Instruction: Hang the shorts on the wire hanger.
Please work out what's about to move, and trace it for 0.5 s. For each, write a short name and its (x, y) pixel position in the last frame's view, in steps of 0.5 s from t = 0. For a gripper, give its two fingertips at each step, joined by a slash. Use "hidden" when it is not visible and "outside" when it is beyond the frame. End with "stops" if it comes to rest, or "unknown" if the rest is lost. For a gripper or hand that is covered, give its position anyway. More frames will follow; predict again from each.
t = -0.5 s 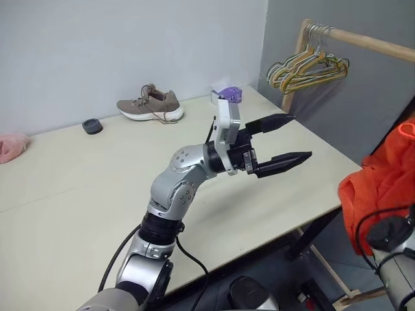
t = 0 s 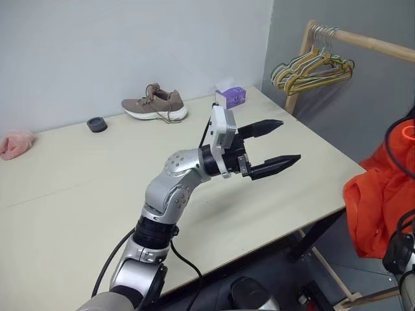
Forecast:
left gripper: (283, 122)/(301, 156) (167, 140)/(200, 149)

